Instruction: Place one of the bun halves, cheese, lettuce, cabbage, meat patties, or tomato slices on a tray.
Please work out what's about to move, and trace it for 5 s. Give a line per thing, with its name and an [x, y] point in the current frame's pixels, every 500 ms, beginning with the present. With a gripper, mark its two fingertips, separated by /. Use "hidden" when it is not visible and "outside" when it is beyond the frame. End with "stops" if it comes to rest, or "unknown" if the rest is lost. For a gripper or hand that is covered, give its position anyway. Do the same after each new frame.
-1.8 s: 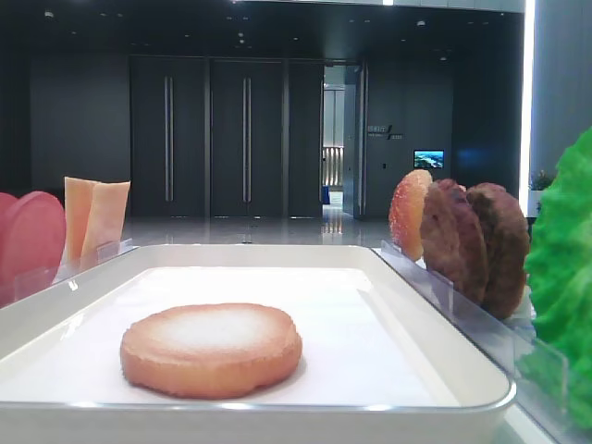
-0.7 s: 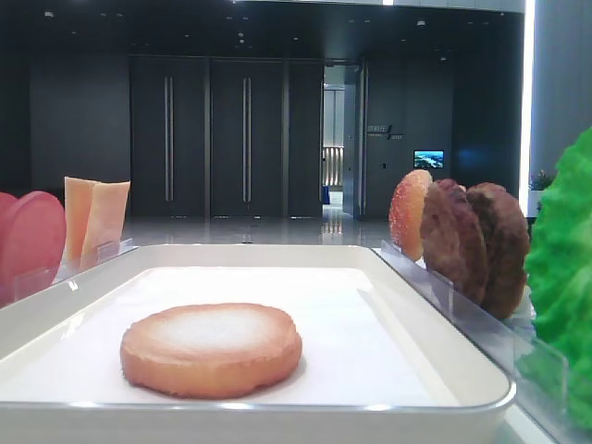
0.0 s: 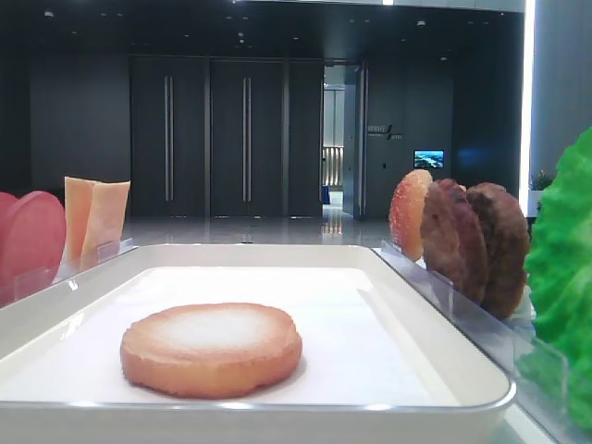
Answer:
green lettuce leaf: [588, 252] [588, 252] [588, 252] [588, 252] [588, 252] [588, 252] [588, 252] [588, 252] [588, 252] [590, 251] [578, 197]
robot's right gripper: outside outside outside outside [565, 31]/outside [550, 81]/outside [563, 126]/outside outside outside outside outside

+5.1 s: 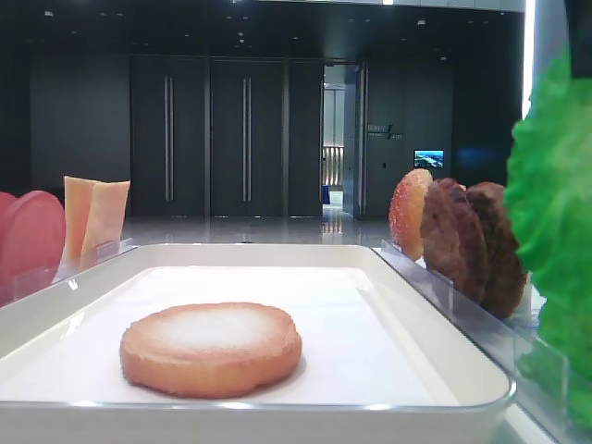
green lettuce leaf: [574, 179] [456, 93] [270, 56] [198, 85] [140, 156] [122, 183] [131, 221] [151, 234] [175, 258] [179, 269] [193, 287]
robot's right gripper: outside outside outside outside [145, 96]/[148, 98] [146, 109]/[149, 112] [155, 156]/[158, 158] [177, 165]/[180, 167] [202, 183]/[205, 184] [210, 200]/[213, 202] [184, 189]/[248, 221]

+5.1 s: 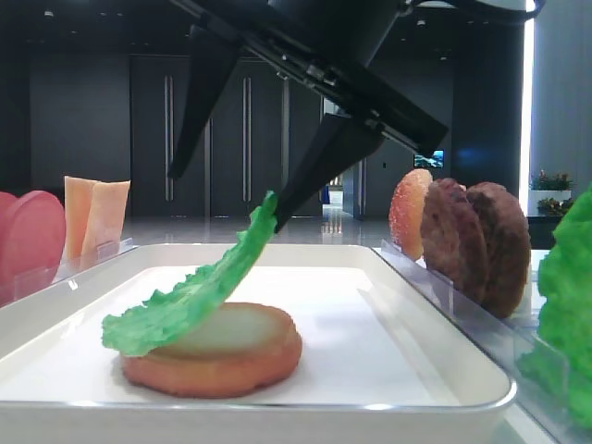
green lettuce leaf: [195, 290] [221, 325] stops
robot's right gripper: [181, 187]/[251, 223] [212, 204]/[295, 238] [261, 126]/[341, 150] [325, 65]/[400, 75] [415, 70]/[482, 72] [567, 87]/outside outside outside outside stops

